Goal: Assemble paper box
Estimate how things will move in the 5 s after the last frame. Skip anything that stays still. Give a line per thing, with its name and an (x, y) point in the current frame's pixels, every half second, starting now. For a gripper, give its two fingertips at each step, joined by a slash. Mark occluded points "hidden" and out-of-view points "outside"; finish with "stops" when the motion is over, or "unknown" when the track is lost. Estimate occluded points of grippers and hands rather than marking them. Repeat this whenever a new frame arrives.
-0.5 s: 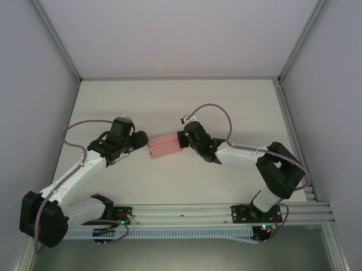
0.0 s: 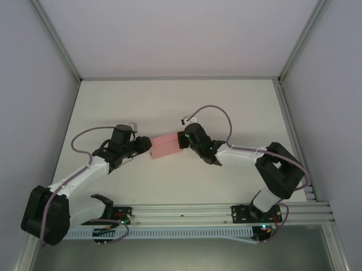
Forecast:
pink paper box: (166, 145) (166, 144) (166, 143) (165, 143) (164, 143) (166, 144) (172, 144) (186, 145) stops
robot's left gripper: (146, 143)/(150, 141) (150, 142)/(150, 142) (147, 138)/(152, 137) (133, 126)/(153, 122) (103, 128)/(123, 119) (102, 131)/(122, 122) (101, 131)/(121, 122) (102, 132)/(122, 124) (101, 129)/(121, 120) (90, 137)/(110, 130) (96, 128)/(116, 124)
robot's right gripper: (179, 134)/(181, 133) (181, 135)/(182, 134) (180, 132)/(187, 129) (171, 133)/(188, 124) (164, 143)/(167, 123) (166, 142)/(167, 132) (177, 143)/(177, 136) (190, 156)/(191, 141) (199, 135)/(214, 119) (238, 130)/(258, 131) (240, 132)/(259, 134)

